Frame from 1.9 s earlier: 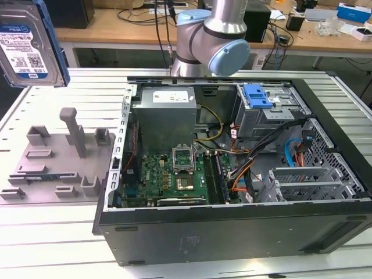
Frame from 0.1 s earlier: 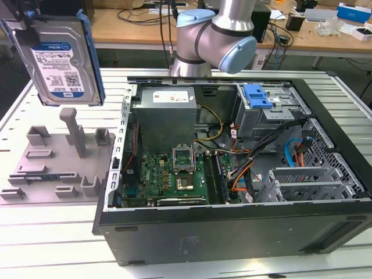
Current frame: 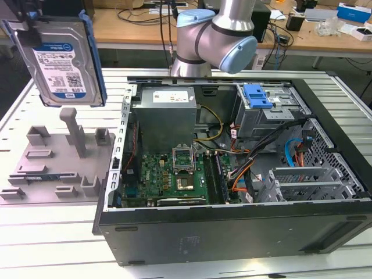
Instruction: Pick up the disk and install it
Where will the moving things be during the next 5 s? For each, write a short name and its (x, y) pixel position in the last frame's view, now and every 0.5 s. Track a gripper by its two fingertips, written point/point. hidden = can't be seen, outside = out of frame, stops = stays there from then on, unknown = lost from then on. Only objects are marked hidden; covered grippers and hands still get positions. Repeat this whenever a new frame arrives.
hard disk in blue caddy: (60, 64) (78, 70) (98, 76) (121, 82) (144, 87) (168, 92) (194, 98) (212, 101) (235, 106) (256, 111) (256, 111)
gripper: (55, 64)/(51, 73) (74, 69)/(71, 79) (90, 74)/(88, 84) (117, 79)/(116, 90) (144, 83)/(144, 94) (163, 86)/(164, 97) (187, 90)/(190, 102) (207, 93)/(211, 105) (231, 97)/(237, 109) (244, 99)/(250, 112) (244, 99)/(250, 112)

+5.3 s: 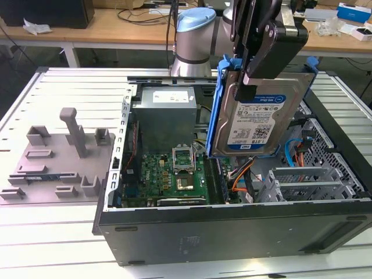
hard disk in blue caddy: (256, 112) (256, 112) (256, 112) (262, 113) (270, 115) (285, 117) (300, 118) (315, 120) (325, 121) (334, 122) (338, 123)
gripper: (244, 99)/(250, 112) (244, 99)/(250, 112) (244, 100)/(250, 112) (249, 101)/(255, 114) (258, 103)/(264, 116) (274, 105)/(281, 118) (288, 105)/(296, 118) (301, 104)/(311, 117) (313, 104)/(323, 117) (320, 104)/(330, 117) (324, 105)/(334, 117)

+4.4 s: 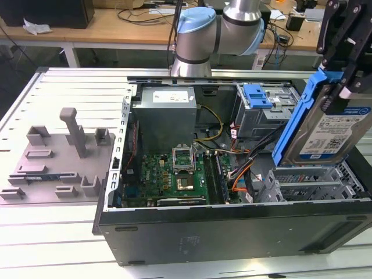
hard disk in blue caddy: (333, 121) (337, 123) (339, 123) (339, 124) (339, 125) (338, 127) (337, 128) (336, 130) (335, 131) stops
gripper: (319, 104)/(329, 117) (323, 104)/(333, 117) (324, 105)/(334, 118) (323, 106)/(334, 118) (323, 107)/(333, 120) (322, 109)/(332, 122) (321, 110)/(331, 123) (321, 112)/(330, 124) (320, 113)/(330, 126) stops

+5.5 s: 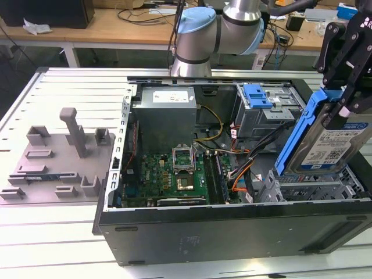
hard disk in blue caddy: (334, 135) (333, 138) (332, 140) (331, 141) (329, 144) (327, 148) (323, 153) (318, 161) (311, 172) (304, 182) (297, 192)
gripper: (320, 117)/(329, 130) (319, 119)/(329, 132) (319, 120)/(328, 133) (318, 122)/(328, 135) (317, 125)/(326, 138) (315, 129)/(324, 141) (312, 135)/(320, 148) (310, 140)/(318, 152) (307, 146)/(315, 158) (303, 147)/(314, 164) (302, 144)/(316, 166)

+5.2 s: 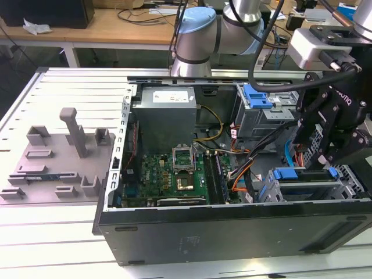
gripper: (302, 144)/(316, 166) (302, 144)/(316, 166) (302, 144)/(316, 166) (302, 144)/(316, 165) (304, 143)/(317, 164) (303, 146)/(316, 166) (302, 146)/(314, 166) (301, 146)/(309, 158) (296, 137)/(302, 146) (292, 129)/(298, 137) (293, 128)/(300, 135)

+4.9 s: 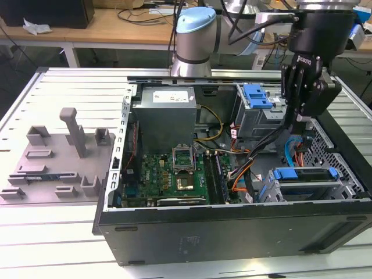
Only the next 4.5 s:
gripper: (293, 128)/(299, 135) (296, 124)/(303, 129) (301, 116)/(308, 121) (313, 114)/(321, 118) (318, 116)/(326, 119) (315, 118)/(323, 122) (308, 126)/(314, 129) (308, 128)/(314, 131) stops

